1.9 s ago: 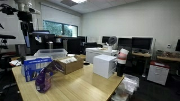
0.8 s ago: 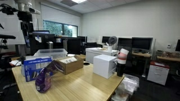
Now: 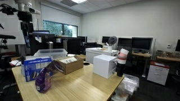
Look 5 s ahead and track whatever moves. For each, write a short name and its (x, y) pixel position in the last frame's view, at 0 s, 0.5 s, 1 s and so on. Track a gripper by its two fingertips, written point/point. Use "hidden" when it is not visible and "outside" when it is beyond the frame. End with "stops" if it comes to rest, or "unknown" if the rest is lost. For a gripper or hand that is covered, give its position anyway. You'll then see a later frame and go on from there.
gripper: (31, 38)/(26, 37) (31, 38)/(26, 37) (31, 38)/(26, 37) (31, 40)/(26, 39) (35, 46)/(30, 45) (42, 49)/(36, 48) (47, 48)/(41, 49) (48, 48)/(40, 49) (49, 50)/(41, 51) (52, 54)/(44, 55) (50, 59)/(42, 58)

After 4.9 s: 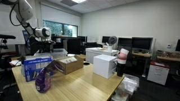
clear plastic bin: (51, 55) (49, 55) (49, 55) (48, 55) (47, 55) stops
gripper: (50, 58)/(42, 58) (47, 60)/(39, 59) (46, 61)/(39, 59) (47, 62)/(39, 60) (45, 64)/(37, 62) (44, 65)/(36, 63) (41, 65)/(36, 64) (41, 64)/(37, 64) (42, 64)/(38, 63) (43, 60)/(40, 59) (47, 53)/(43, 52)

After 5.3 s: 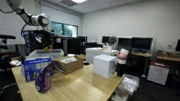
orange and green toy blocks: (47, 48) (48, 44) (46, 47) (45, 51) hidden hidden hidden hidden hidden hidden hidden
gripper: (49, 48)/(46, 48) (50, 44)/(46, 44) (48, 47)/(46, 47) (46, 51)/(43, 51) (42, 56)/(40, 56) (38, 59)/(37, 58) (35, 63)/(34, 62) (35, 65)/(34, 64) (35, 67)/(35, 66) (35, 68)/(34, 67) (36, 67)/(35, 65)

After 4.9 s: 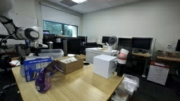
gripper: (36, 67)/(35, 65) (40, 61)/(39, 60) (43, 53)/(41, 52) (43, 48)/(41, 47) (41, 49)/(37, 47) (40, 51)/(36, 49) (41, 51)/(36, 49) (41, 51)/(36, 49) (44, 54)/(40, 52) (43, 56)/(40, 53) (42, 58)/(40, 54)

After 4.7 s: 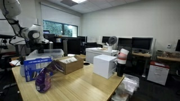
gripper: (42, 57)/(40, 54) (42, 58)/(40, 55) (43, 59)/(42, 56) (44, 60)/(44, 57) (42, 62)/(43, 59) (41, 63)/(42, 59) (40, 63)/(41, 59) (40, 63)/(42, 60) (41, 62)/(43, 59) (40, 61)/(42, 57) (37, 61)/(39, 57)

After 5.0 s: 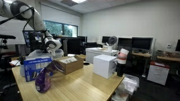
gripper: (37, 61)/(39, 57) (36, 62)/(38, 58) (35, 62)/(37, 59) (37, 62)/(38, 59) (39, 63)/(39, 60) (41, 64)/(41, 61) (42, 62)/(43, 60) (43, 60)/(43, 57) (41, 61)/(42, 58) (40, 62)/(42, 59) (40, 63)/(41, 59)

